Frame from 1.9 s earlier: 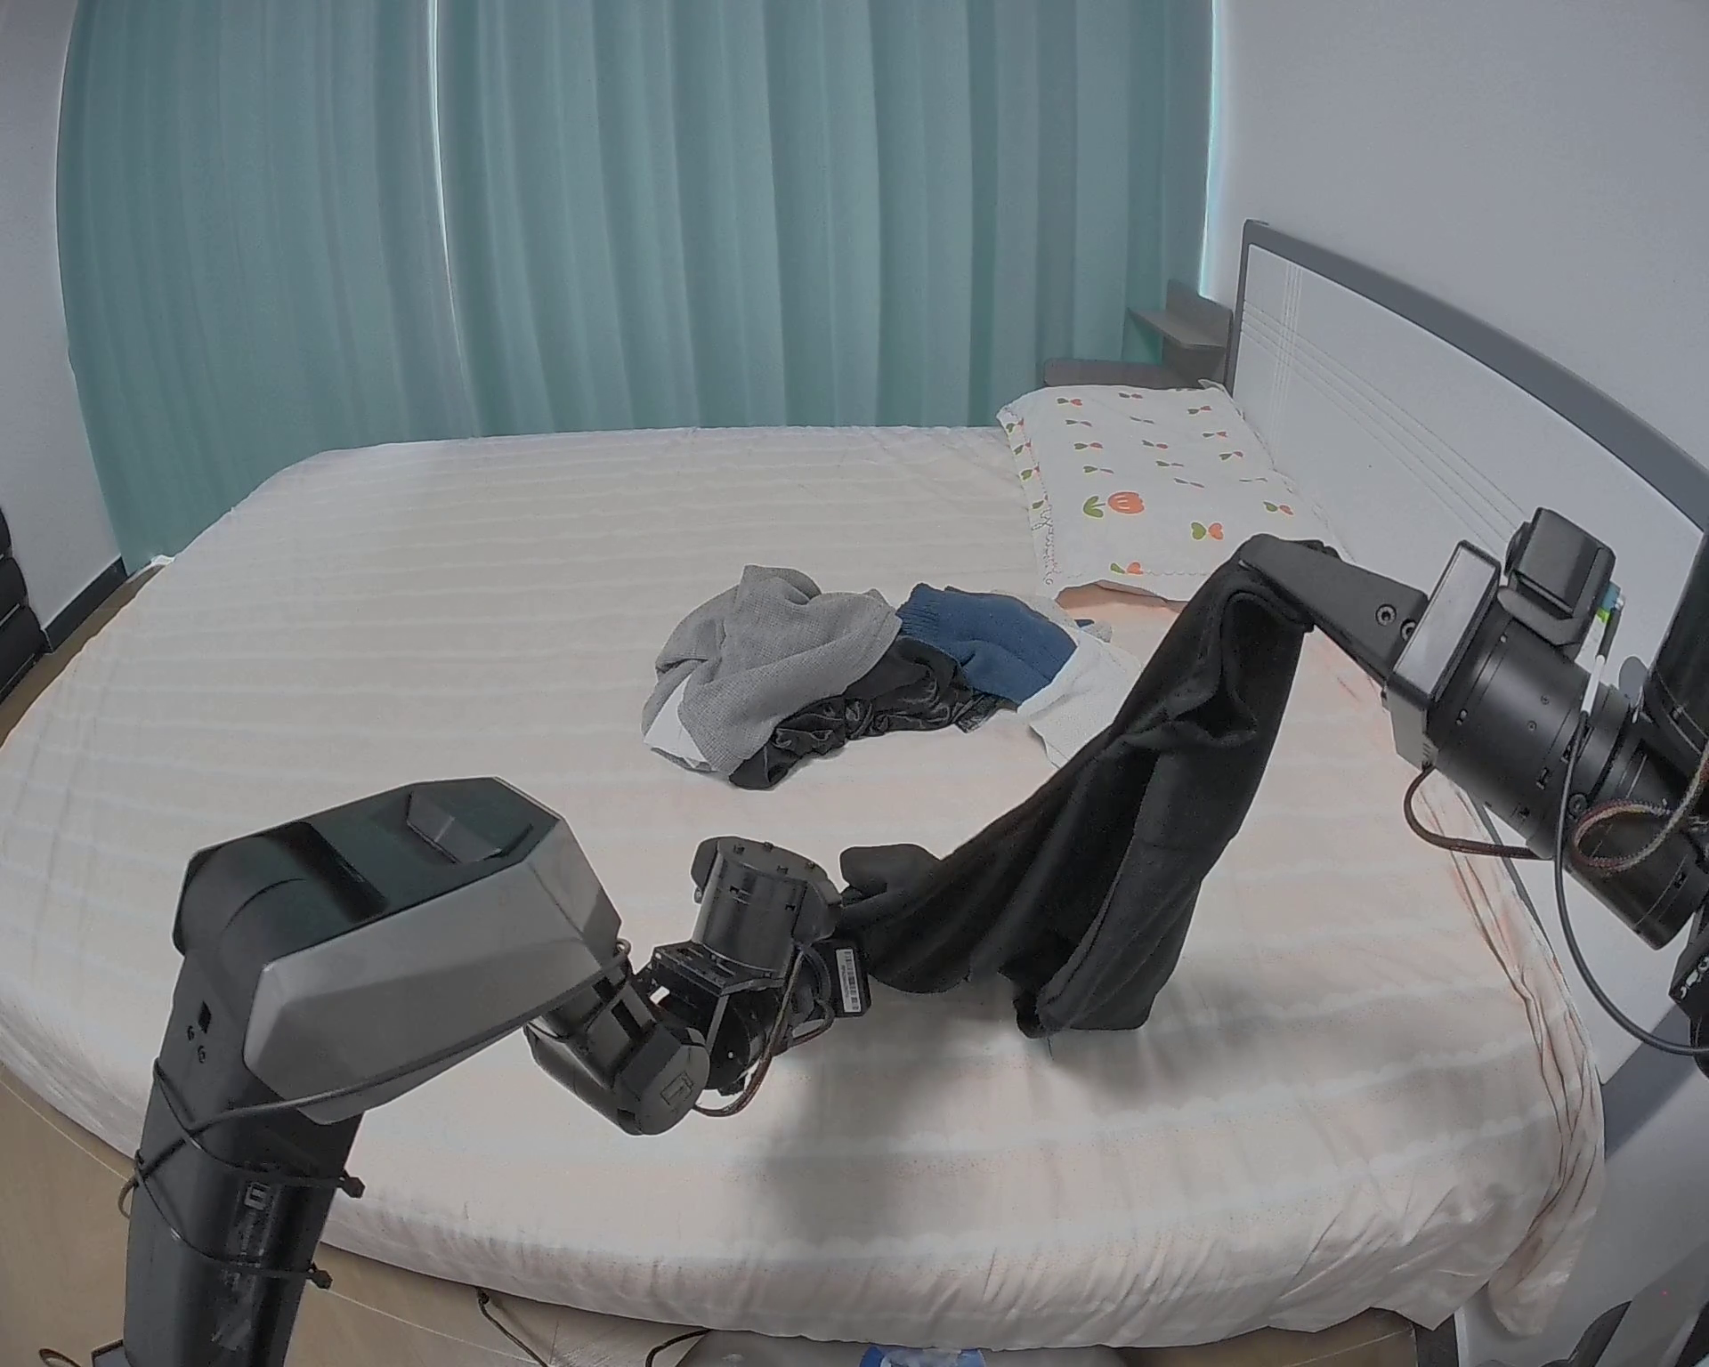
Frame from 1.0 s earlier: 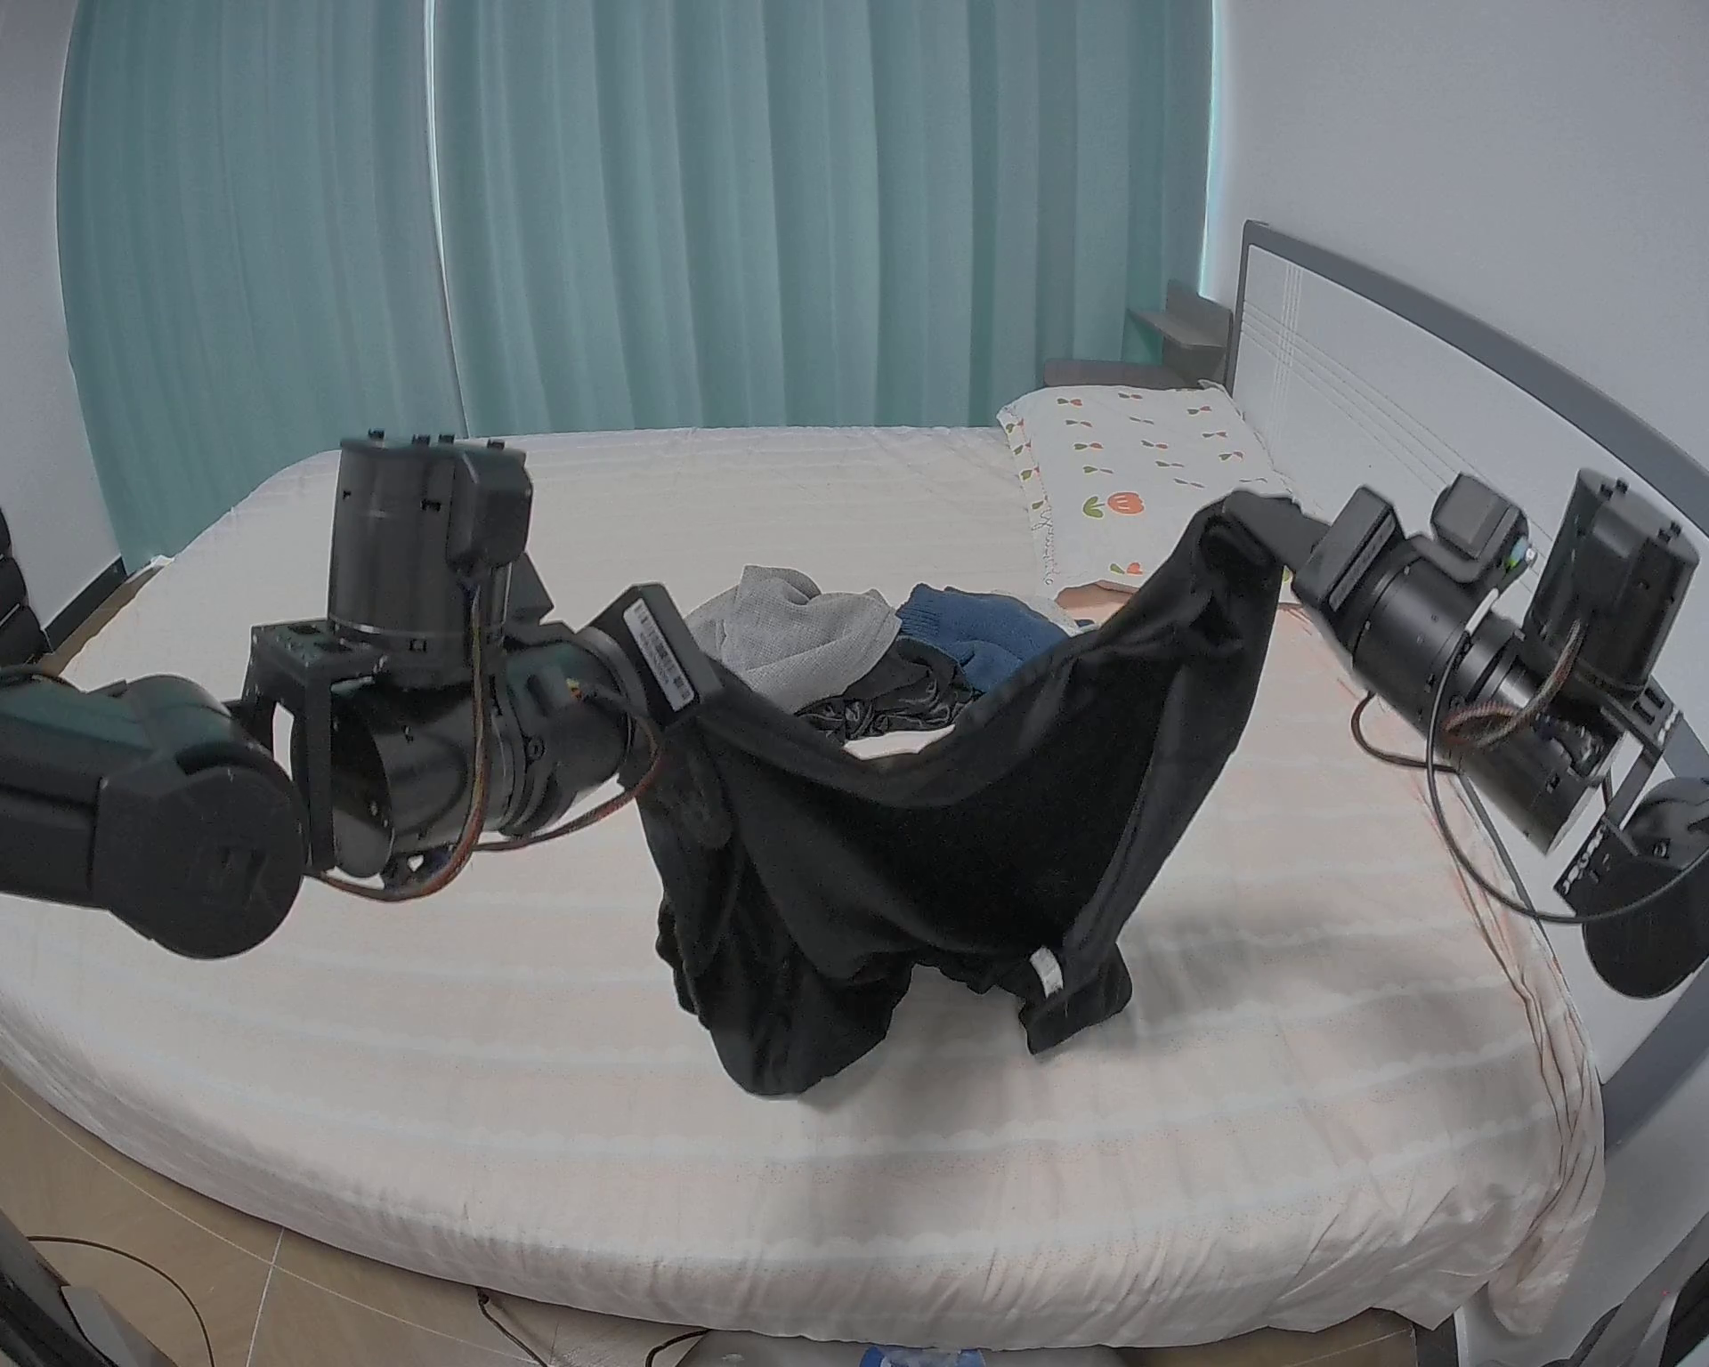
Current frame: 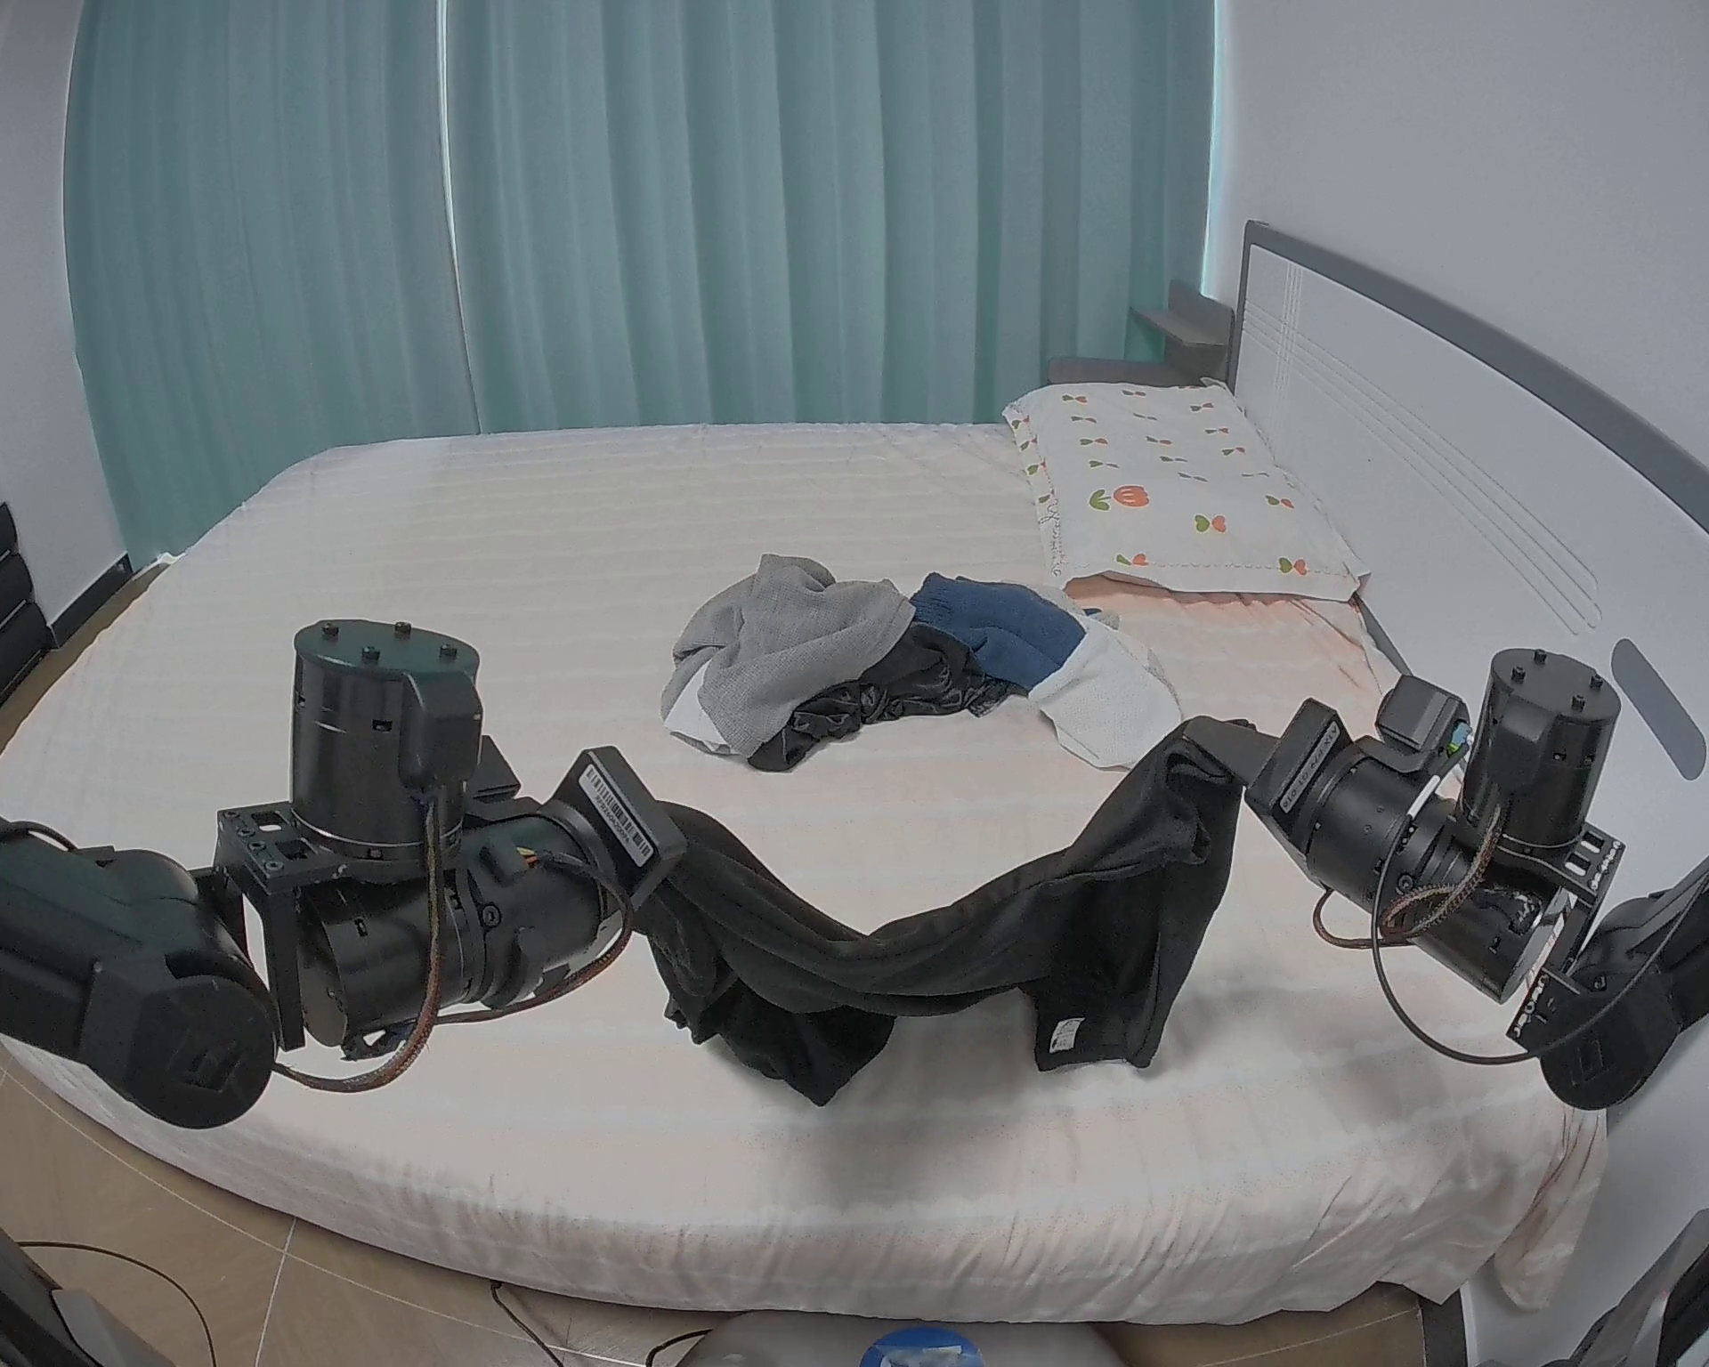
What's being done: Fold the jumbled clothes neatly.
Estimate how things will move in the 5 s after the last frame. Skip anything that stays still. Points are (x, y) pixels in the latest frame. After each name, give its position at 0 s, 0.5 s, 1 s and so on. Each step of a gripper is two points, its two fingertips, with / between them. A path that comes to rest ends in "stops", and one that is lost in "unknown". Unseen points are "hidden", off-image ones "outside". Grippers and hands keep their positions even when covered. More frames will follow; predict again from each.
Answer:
black T-shirt: (953, 945) (953, 934) (970, 940) (983, 944) (983, 938) (961, 926) (945, 916) (972, 956) (985, 933) (979, 822) (998, 765)
robot's left gripper: (694, 847)/(701, 838) (681, 835)/(689, 827) (675, 828)/(682, 818) (669, 818)/(676, 809) (664, 812)/(671, 802) (639, 772)/(646, 762) (618, 749)/(625, 739) (658, 799)/(665, 789) (678, 842)/(686, 832) (621, 652)/(629, 639) (646, 549)/(653, 538)
robot's right gripper: (1205, 713)/(1210, 719) (1217, 707)/(1223, 713) (1222, 675)/(1227, 682) (1222, 670)/(1228, 676) (1226, 649)/(1231, 655) (1223, 649)/(1229, 656) (1222, 638)/(1227, 645) (1221, 663)/(1226, 669) (1265, 631)/(1270, 637) (1444, 327)/(1448, 338) (1429, 236)/(1435, 245)

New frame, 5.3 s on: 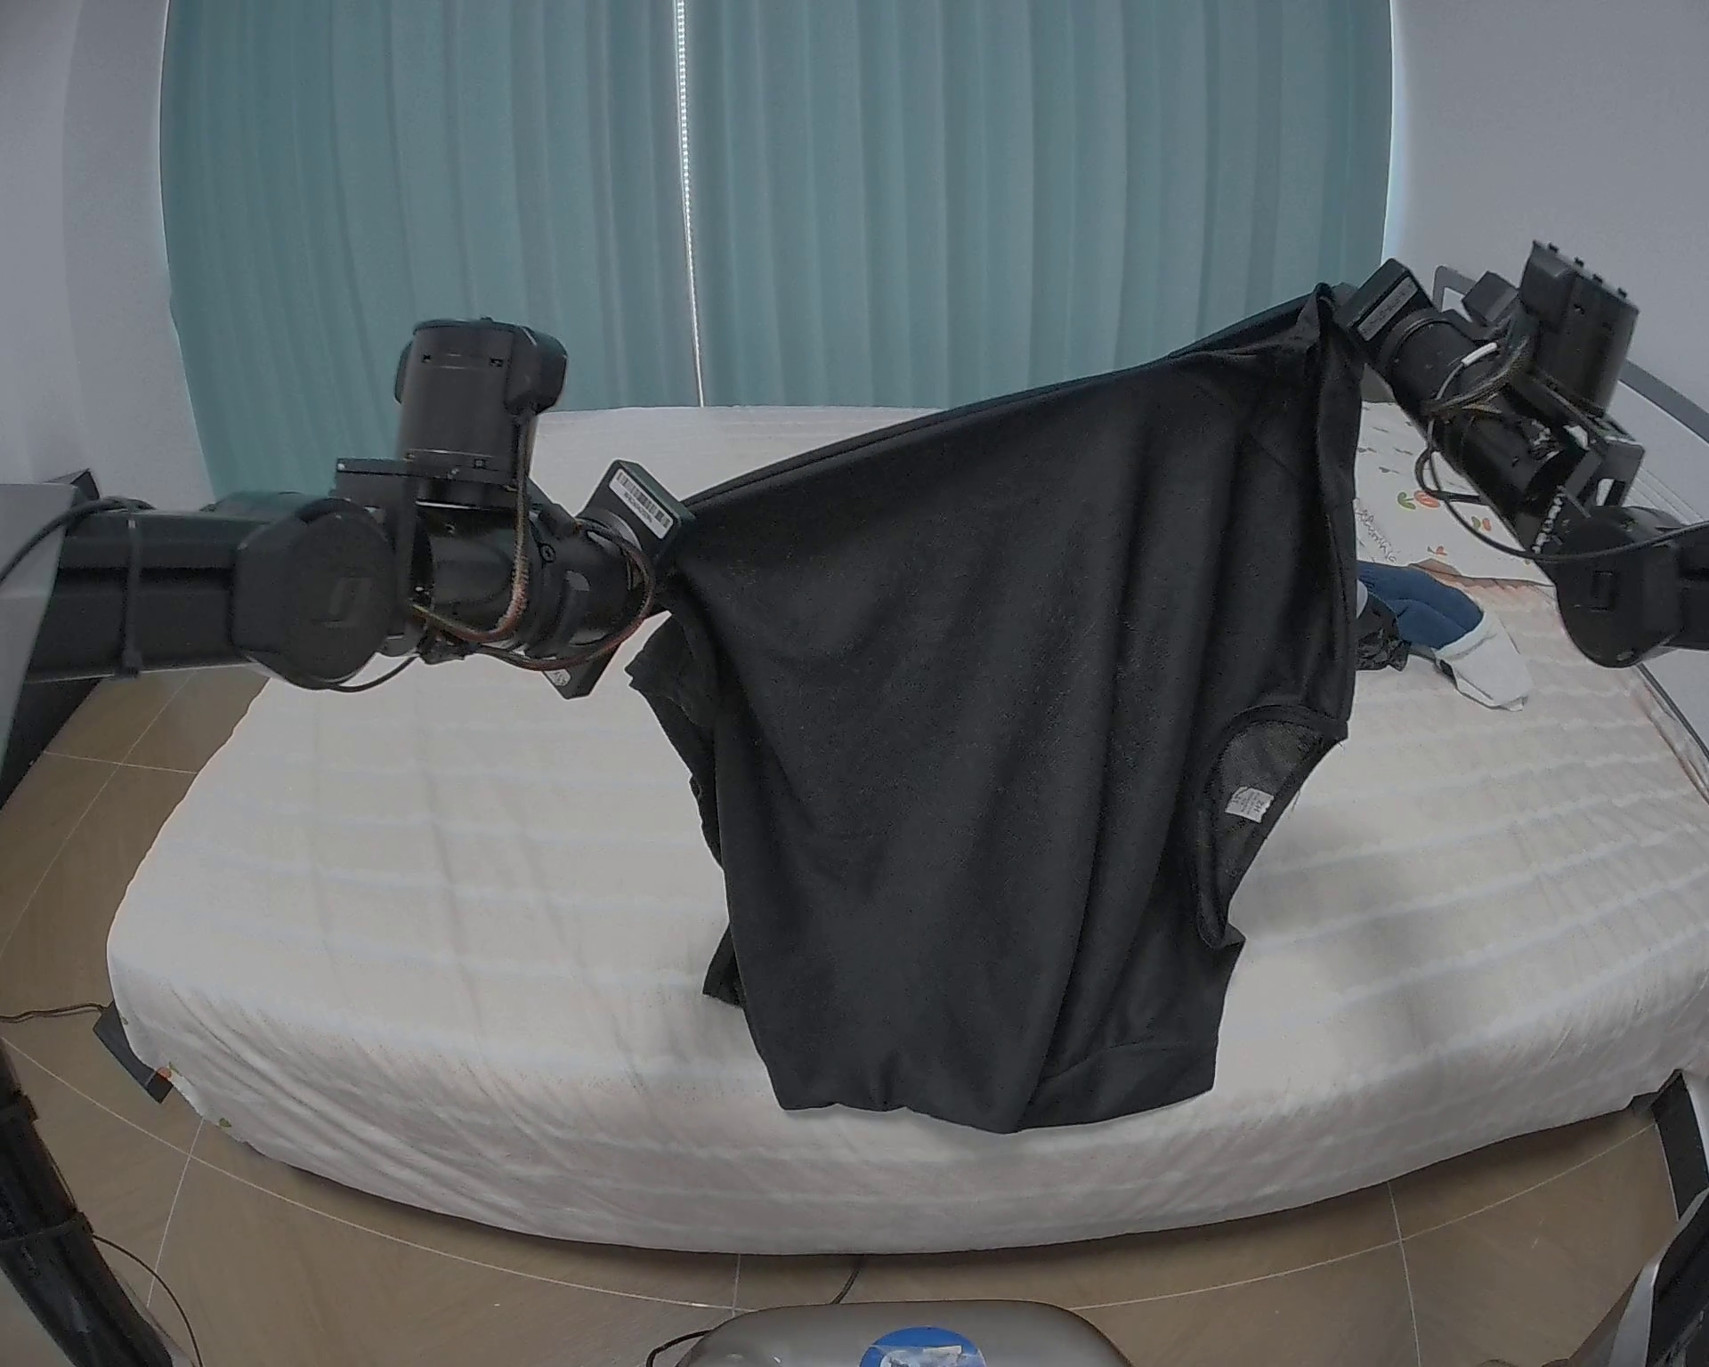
black T-shirt: (1009, 732) (1000, 821) (992, 911) (983, 1001) (983, 1001) (983, 1001) (982, 984) (981, 955) (980, 932) stops
robot's left gripper: (686, 592)/(692, 583) (734, 687)/(740, 679) (749, 786)/(783, 744) (666, 919)/(751, 845) (639, 977)/(740, 914) (605, 1036)/(712, 971) (617, 1079)/(713, 997) (610, 1094)/(704, 1010) (649, 1045)/(748, 967) (688, 1043)/(792, 976) (707, 1061)/(713, 1058)
robot's right gripper: (1354, 290)/(1360, 298) (1258, 439)/(1264, 445) (1179, 605)/(1216, 633) (1164, 735)/(1245, 786) (1189, 823)/(1269, 874) (1223, 910)/(1299, 969) (1220, 1007)/(1297, 1058) (1208, 1039)/(1278, 1094) (1205, 1010)/(1265, 1069) (1197, 1053)/(1259, 1108) (1197, 1058)/(1259, 1113)

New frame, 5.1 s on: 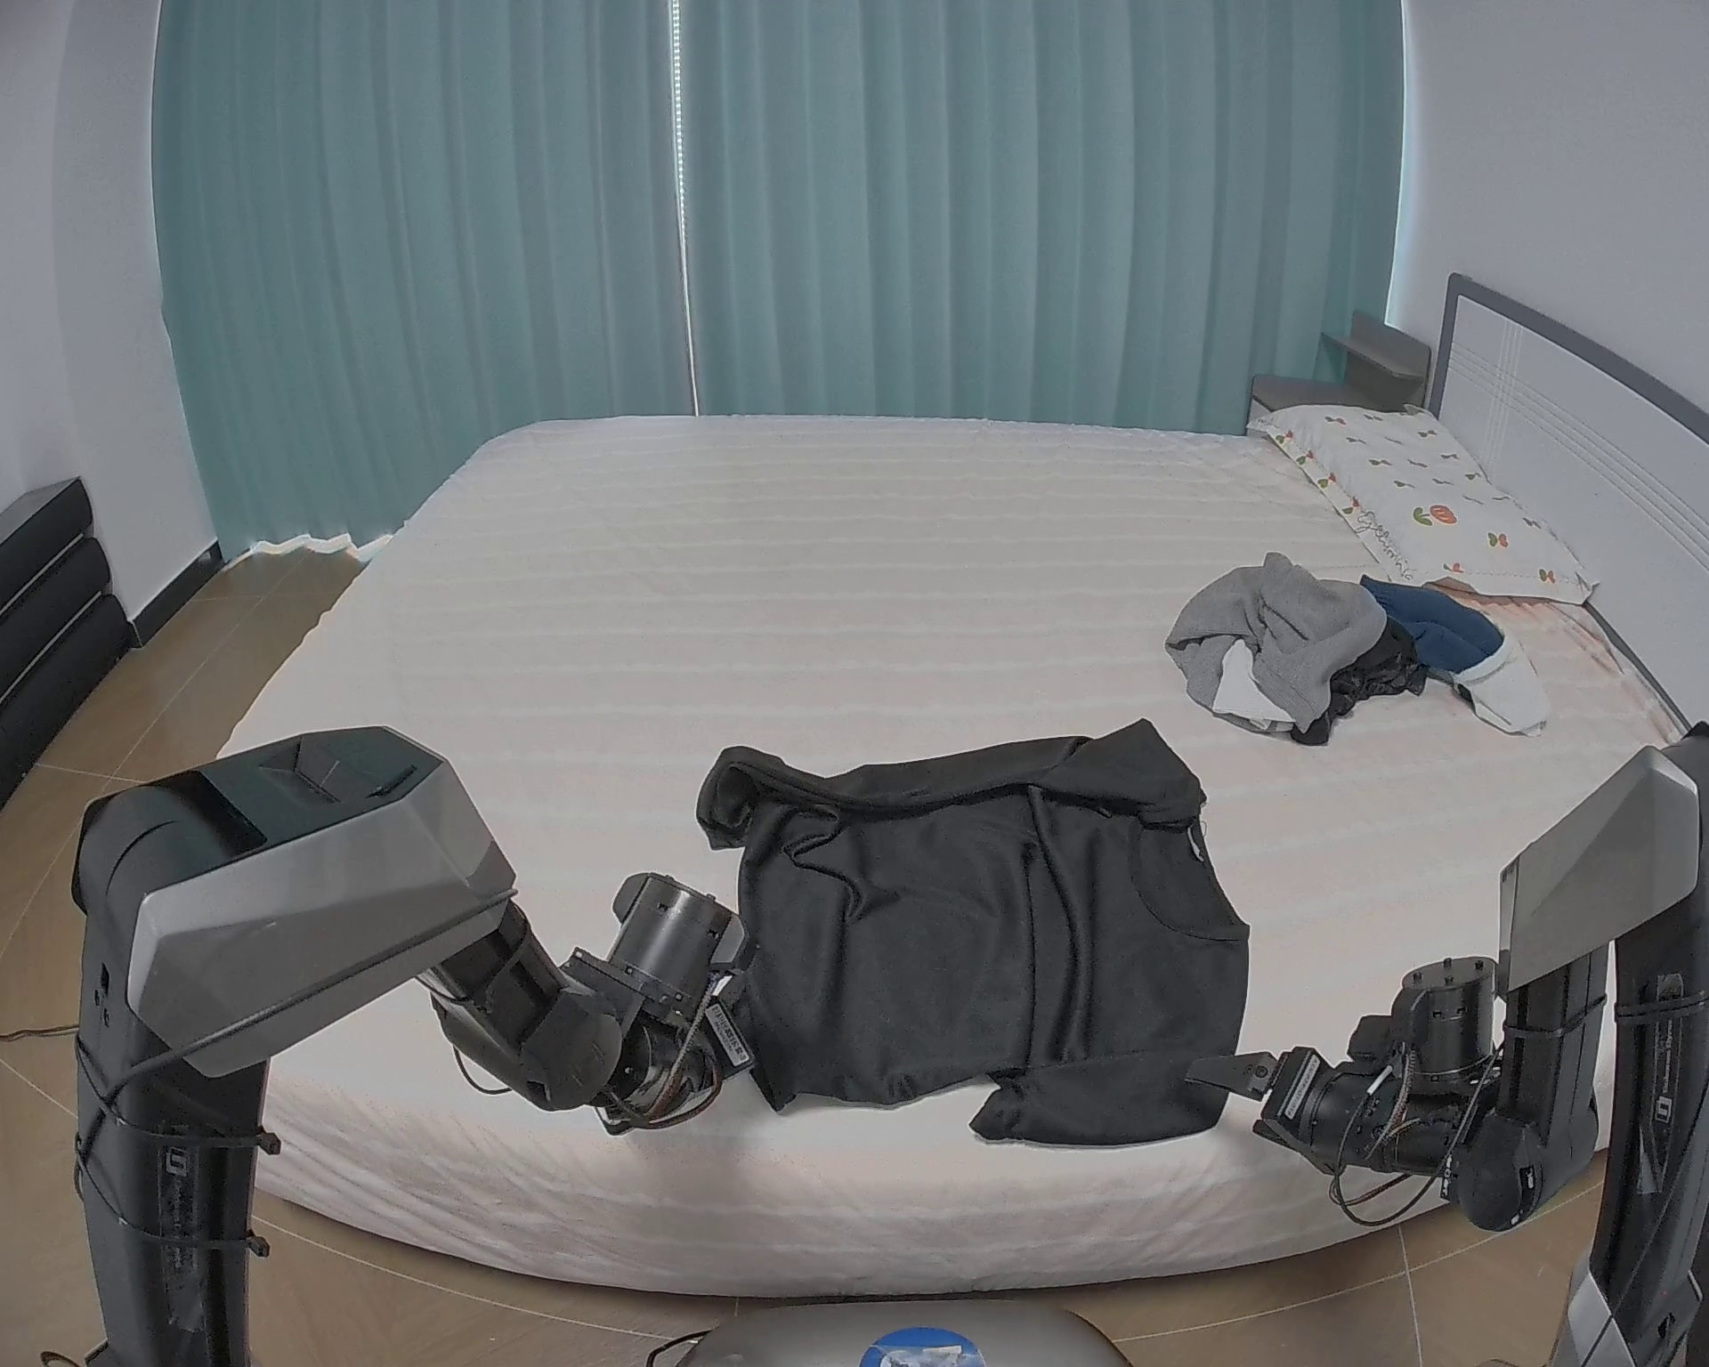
black T-shirt: (980, 932) (980, 932) (980, 932) (978, 932) (971, 934) (956, 934) (945, 934) stops
robot's left gripper: (694, 1073)/(701, 1070) (682, 1034)/(696, 1026) (676, 1059)/(776, 1005) (710, 1049)/(716, 1045) (660, 1061)/(667, 1058) (562, 1071)/(569, 1069) (498, 1043)/(505, 1041) (510, 1029)/(516, 1027) stops
robot's right gripper: (1197, 1059)/(1259, 1114) (1197, 1059)/(1259, 1114) (1196, 1056)/(1258, 1111) (1195, 1056)/(1258, 1111) (1196, 1057)/(1258, 1112) (1214, 1038)/(1281, 1094) (1198, 980)/(1264, 1037) (1228, 948)/(1231, 951) (1221, 840)/(1224, 843) (1198, 858)/(1258, 918) (1153, 948)/(1225, 990)

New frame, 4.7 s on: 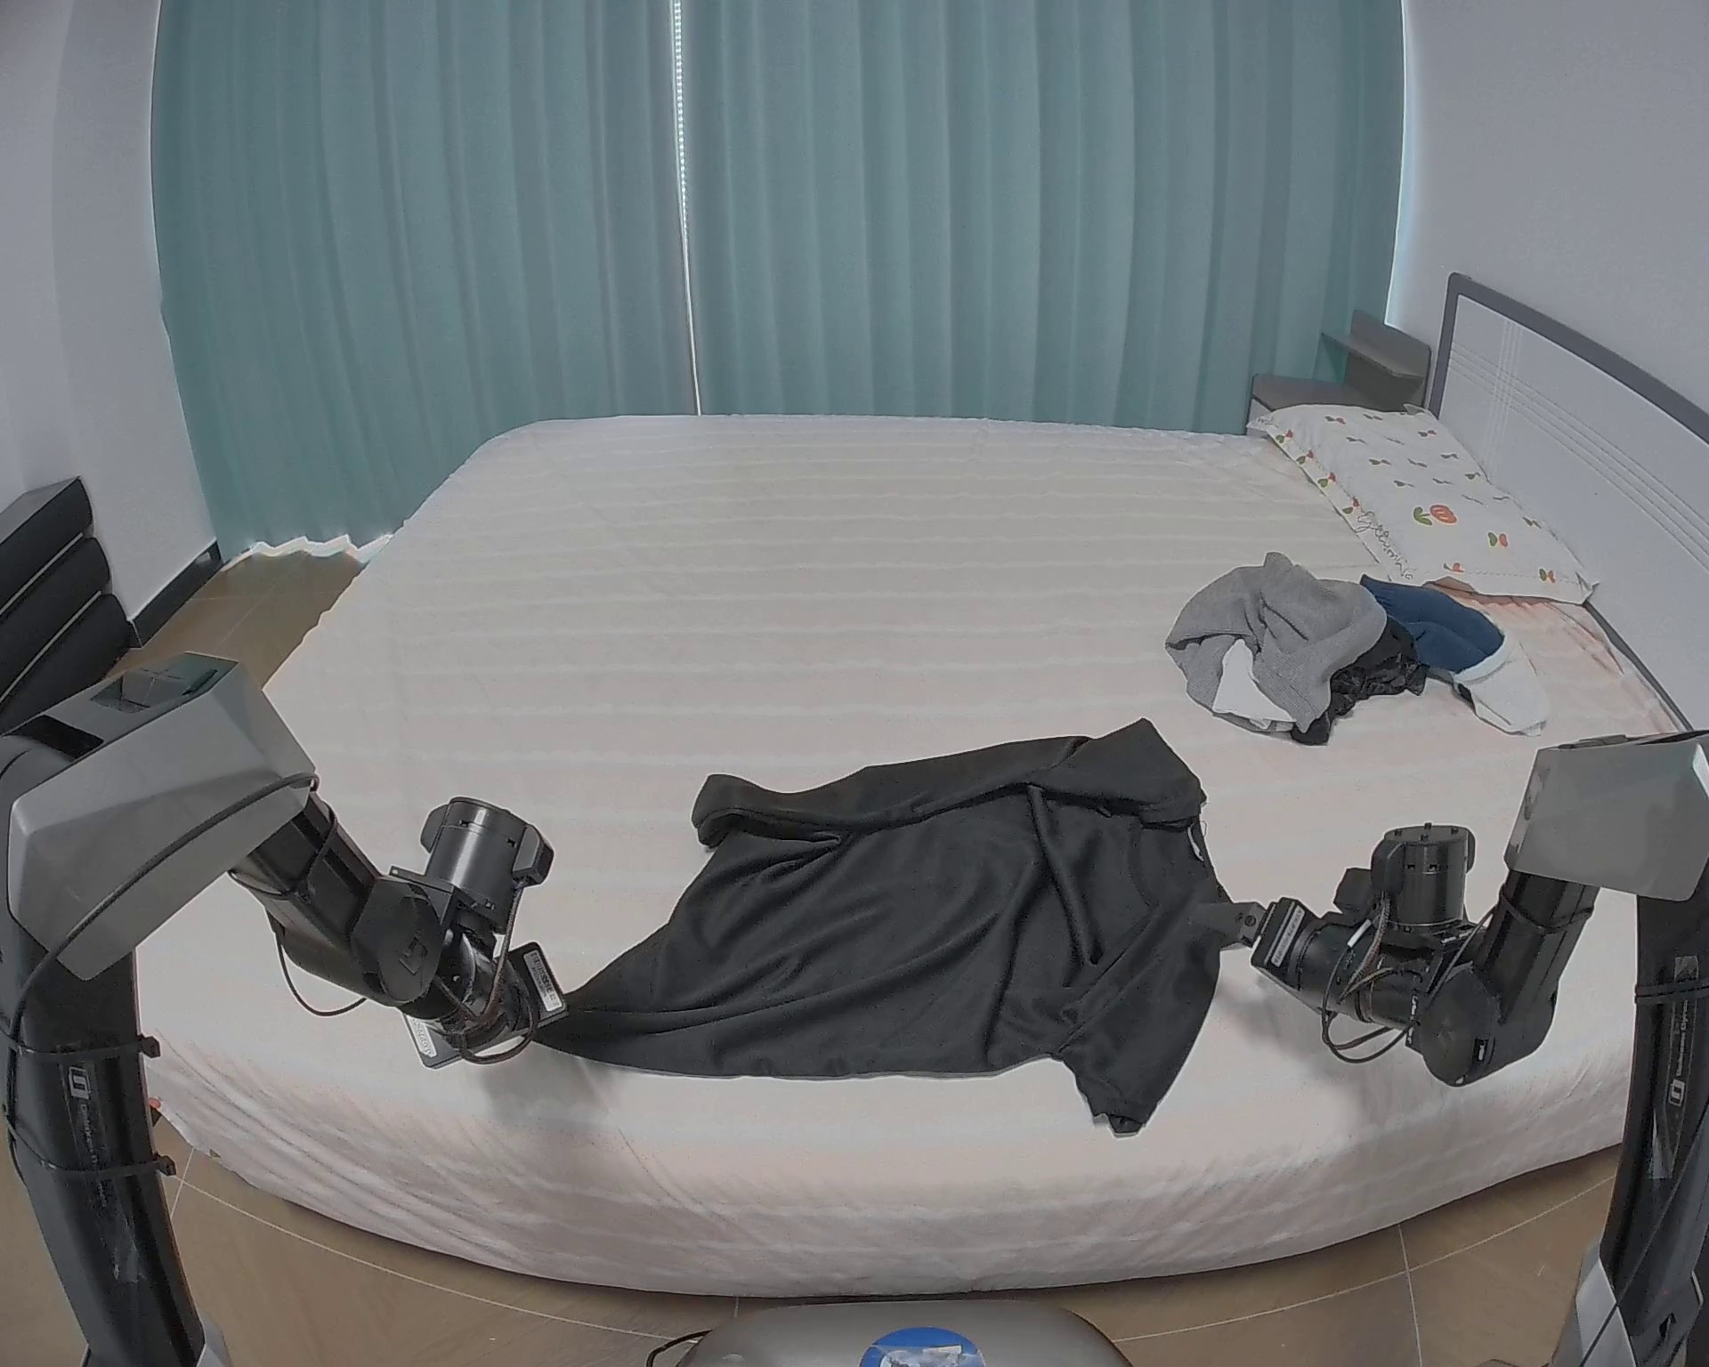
black T-shirt: (937, 926) (937, 926) (940, 929) (969, 962) (981, 983) (983, 996) (981, 1007) (979, 1019) (977, 1028) (951, 1044) (930, 1062)
robot's left gripper: (508, 1026)/(514, 1024) (508, 1028)/(514, 1026) (507, 1035)/(513, 1033) (511, 1089)/(518, 1088) (527, 1129)/(535, 1129) (490, 1115)/(619, 1093) (539, 1068)/(656, 1014) (561, 1057)/(674, 993) (567, 1059)/(678, 994) (579, 1052)/(686, 979) (581, 1032)/(683, 955)
robot's right gripper: (1200, 902)/(1265, 952) (1138, 966)/(1212, 1005) (1207, 1007)/(1211, 1009) (1318, 1037)/(1322, 1038) (1349, 1069)/(1354, 1070) (1295, 969)/(1369, 1020) (1271, 887)/(1313, 972) (1267, 907)/(1299, 998) stops

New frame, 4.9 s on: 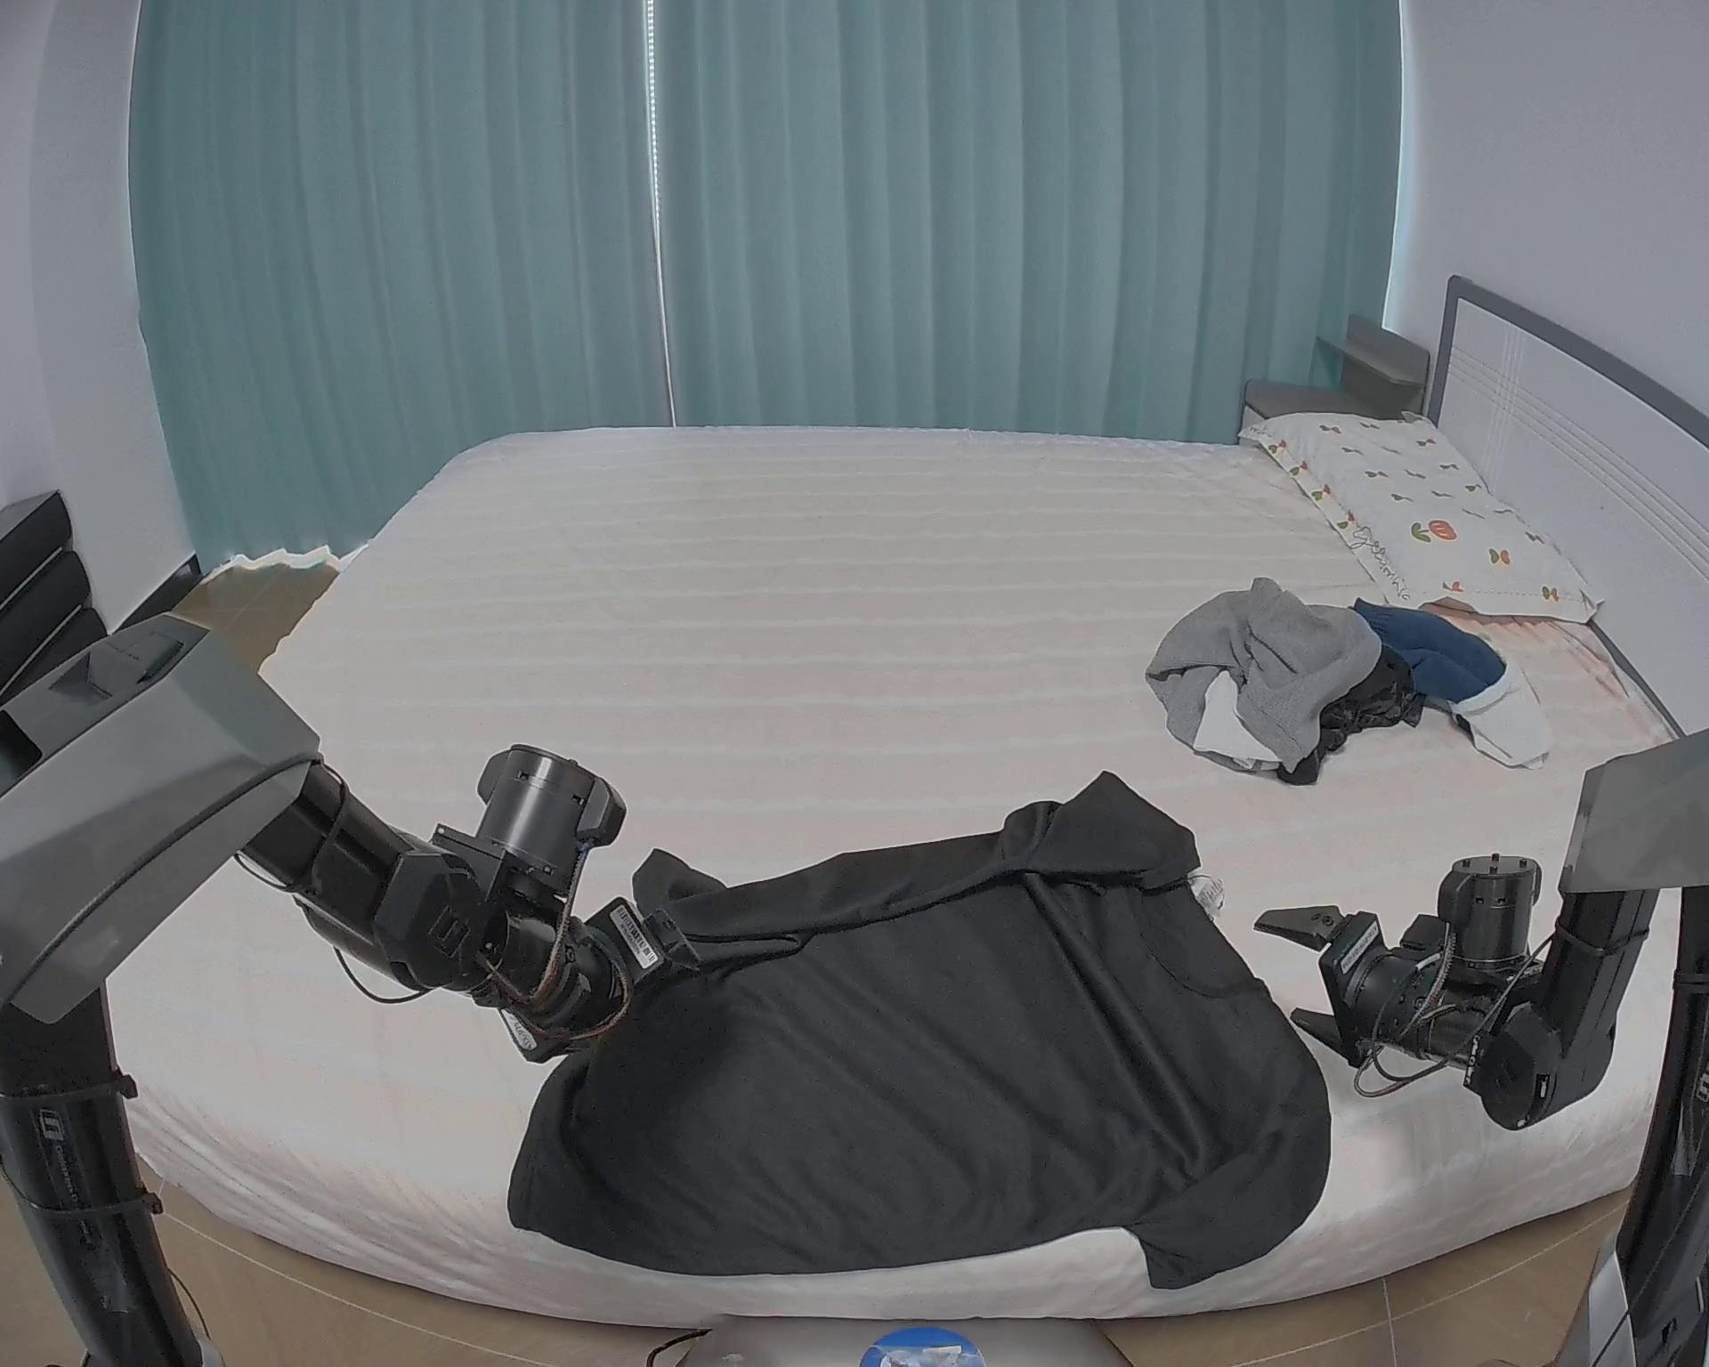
robot's left gripper: (580, 1039)/(684, 963) (590, 988)/(686, 910) (620, 934)/(709, 866) (636, 861)/(642, 856) (605, 820)/(611, 814) (576, 891)/(640, 809) (567, 888)/(618, 794) stops
robot's right gripper: (1266, 911)/(1298, 1002) (1265, 913)/(1298, 1004) (1264, 914)/(1297, 1004) (1264, 913)/(1297, 1003) (1262, 912)/(1295, 1002) (1224, 893)/(1264, 978) (1143, 829)/(1209, 903) (1098, 834)/(1165, 889) (1120, 786)/(1124, 790) (1109, 710)/(1121, 719) (1094, 701)/(1172, 755)

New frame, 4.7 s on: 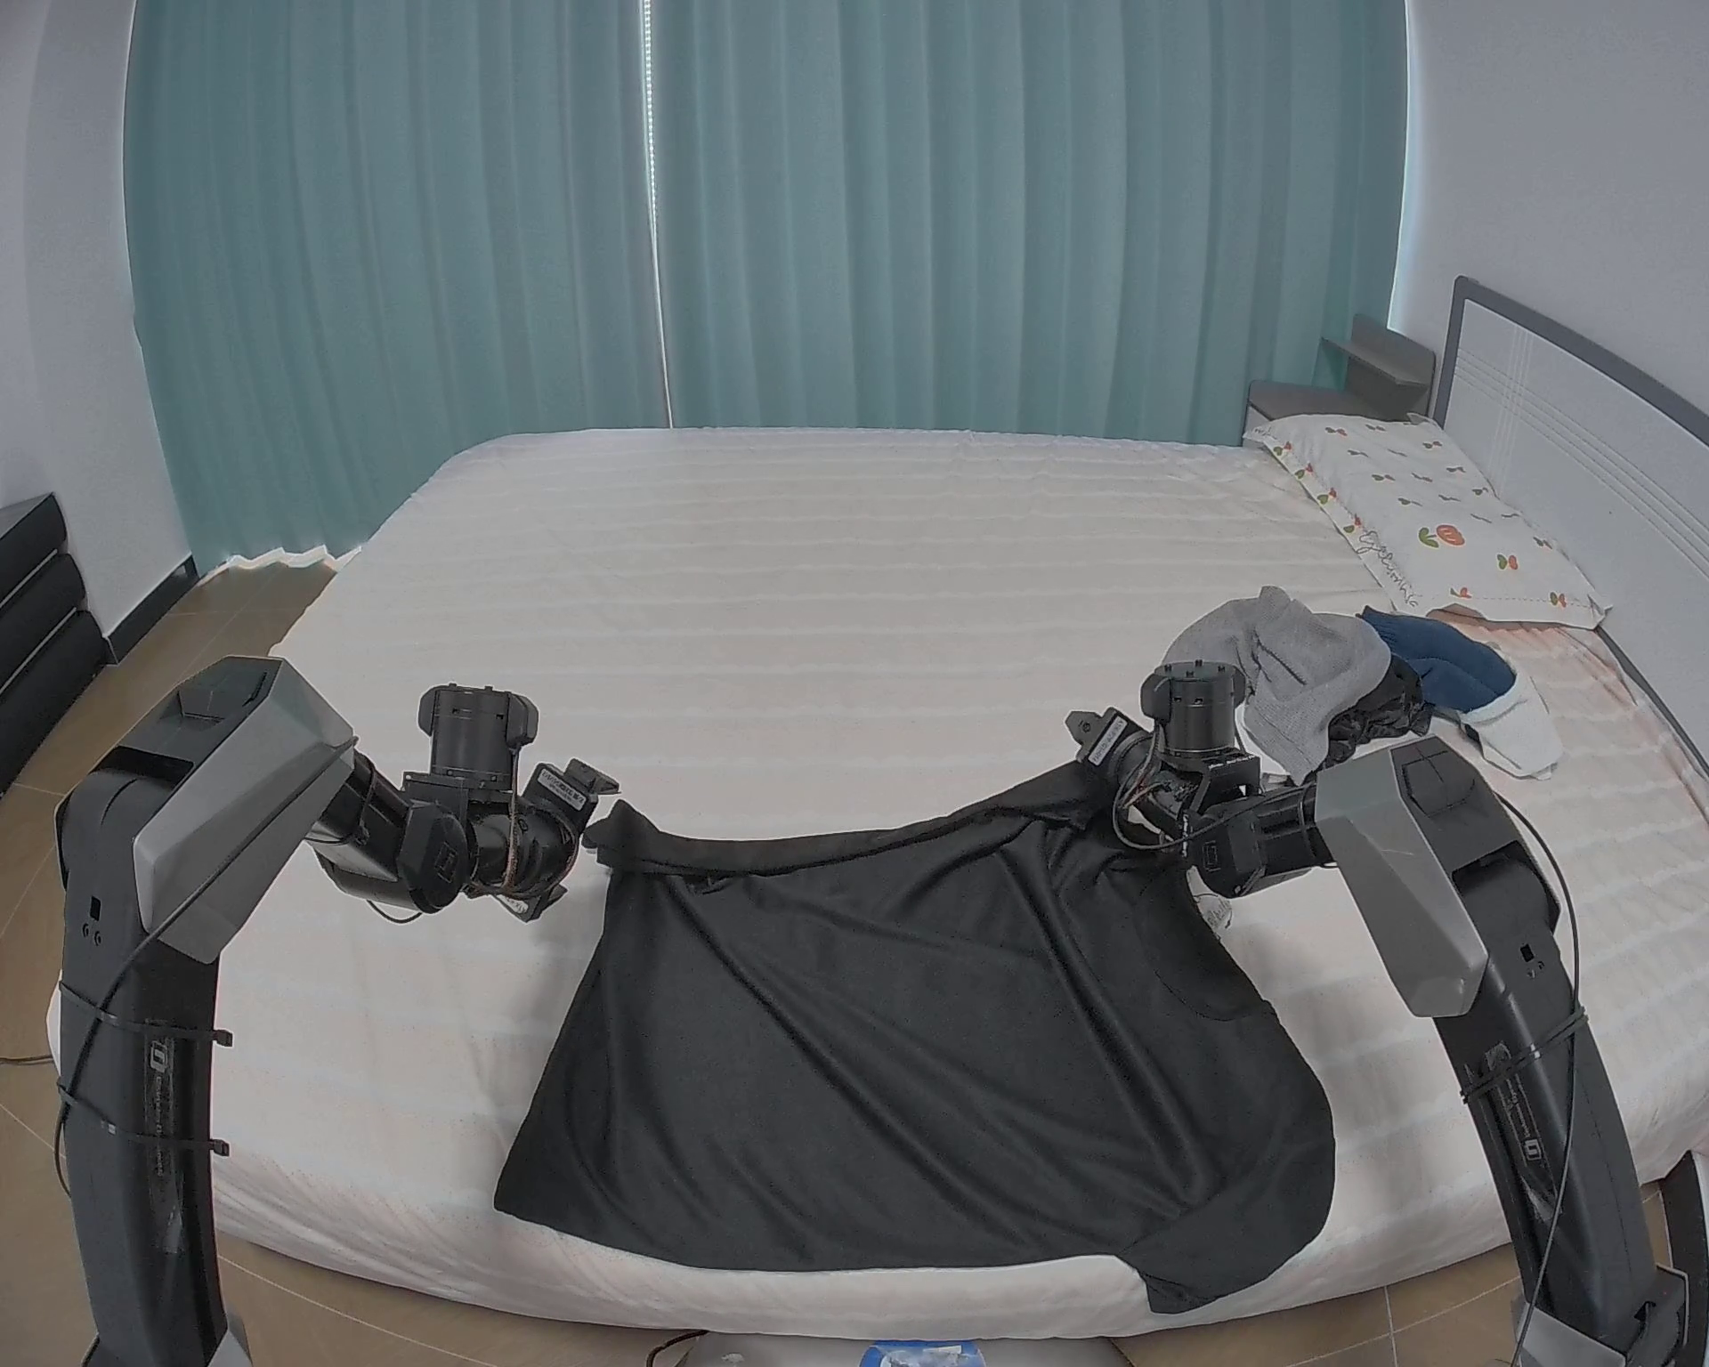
black T-shirt: (924, 1047) (924, 1046) (924, 1045) (926, 1040) (929, 1033) (925, 1020) (913, 985) (921, 1015) stops
robot's left gripper: (562, 888)/(614, 792) (562, 888)/(613, 792) (562, 887)/(614, 792) (563, 884)/(615, 789) (564, 869)/(620, 779) (596, 842)/(629, 795) (559, 760)/(561, 755) (554, 800)/(573, 761) (537, 858)/(584, 767) (531, 911)/(586, 813) (512, 1074)/(576, 975)
robot's right gripper: (1082, 708)/(1145, 755) (1109, 744)/(1191, 790) (1121, 801)/(1199, 828) (1193, 746)/(1198, 748) (1207, 744)/(1211, 746) (1204, 748)/(1209, 750) (1233, 720)/(1237, 722) (1222, 747)/(1232, 753) (1200, 750)/(1277, 795) (1237, 831)/(1312, 887) (1260, 923)/(1322, 996)

